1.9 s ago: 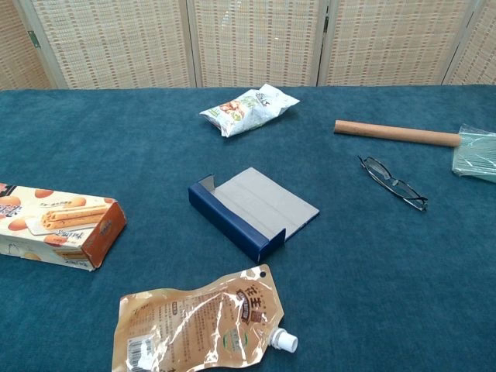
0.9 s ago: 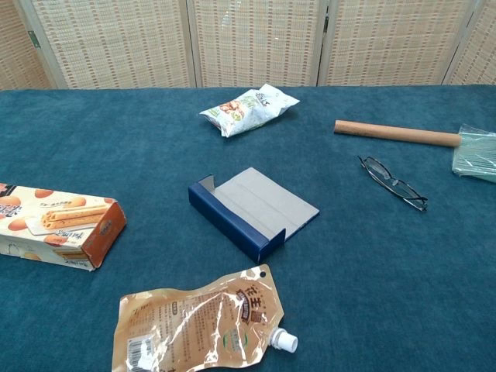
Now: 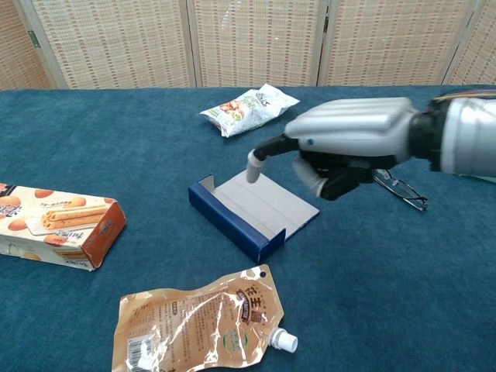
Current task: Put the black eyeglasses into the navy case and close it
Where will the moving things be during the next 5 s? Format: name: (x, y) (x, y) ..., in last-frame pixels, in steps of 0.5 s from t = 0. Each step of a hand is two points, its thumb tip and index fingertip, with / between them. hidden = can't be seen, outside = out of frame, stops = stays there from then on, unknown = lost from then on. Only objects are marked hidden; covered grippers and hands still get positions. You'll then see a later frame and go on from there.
navy glasses case: (252, 212) (252, 212) (252, 212) (273, 206) (298, 207) (308, 208) (308, 208) (303, 201) (300, 196) stops
silver robot hand: (297, 162)/(251, 179) (227, 182)/(198, 197) (198, 200)/(180, 215) (237, 171)/(219, 184) (285, 148)/(265, 160) (302, 176)/(268, 161) (289, 208)/(245, 168) (278, 187)/(246, 146) (308, 151)/(278, 106) (380, 138)/(348, 108) (407, 145)/(377, 152)

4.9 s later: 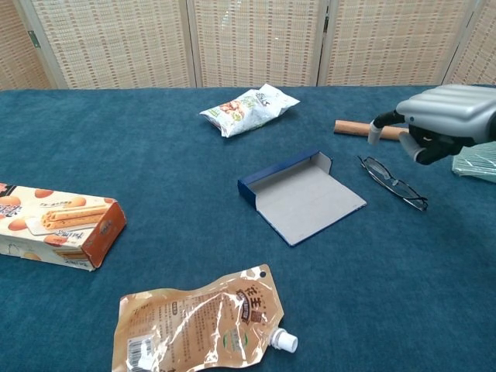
black eyeglasses: (393, 183) (393, 183) (405, 179) (411, 174) (412, 174) (412, 174) (412, 174) (412, 174) (410, 172) (399, 163) (360, 168)
silver robot hand: (402, 136)/(373, 142) (427, 182)/(395, 191) (465, 180)/(435, 191) (472, 168)/(444, 162) (465, 167)/(443, 143) (429, 179)/(412, 158) (419, 184)/(407, 165) (414, 183)/(405, 168) (411, 178)/(406, 167) (403, 166)/(399, 158) (364, 170)/(358, 160)

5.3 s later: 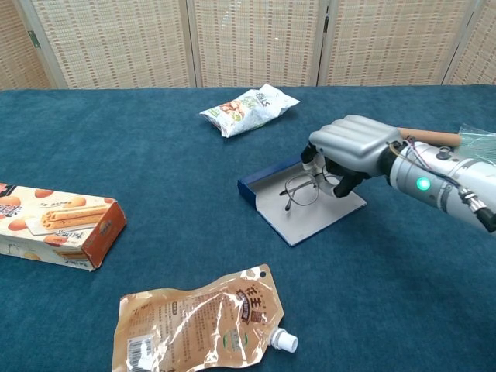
black eyeglasses: (317, 186) (305, 192) (305, 192) (300, 190) (291, 184) (288, 183) (284, 181) (282, 179) stops
silver robot hand: (323, 186)/(315, 172) (313, 184)/(292, 166) (313, 192)/(267, 133) (306, 190)/(261, 133) (294, 183)/(249, 129) (304, 189)/(257, 133) (309, 189)/(260, 134) (322, 184)/(279, 134) (349, 181)/(313, 135) (373, 202)/(335, 150) (366, 209)/(328, 157)

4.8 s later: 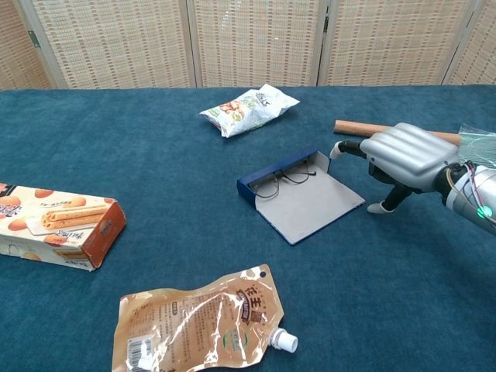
navy glasses case: (299, 195) (299, 195) (294, 192) (281, 183) (275, 181) (289, 188) (306, 192) (294, 194) (291, 195) (291, 195) (289, 191)
black eyeglasses: (281, 178) (281, 178) (276, 178) (268, 176) (268, 176) (282, 188) (302, 198) hidden hidden hidden hidden
silver robot hand: (370, 208)/(332, 157) (360, 209)/(321, 159) (353, 204)/(314, 158) (333, 188)/(300, 153) (310, 181)/(298, 165) (323, 180)/(314, 171) (330, 168)/(323, 162) (303, 170)/(297, 163) (294, 167)/(258, 130) (320, 198)/(265, 147) (312, 195)/(286, 168)

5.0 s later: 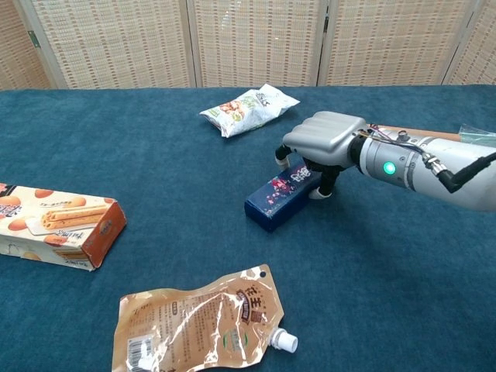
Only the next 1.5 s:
silver robot hand: (312, 195)/(286, 168) (332, 176)/(284, 119) (425, 129)/(389, 53) outside

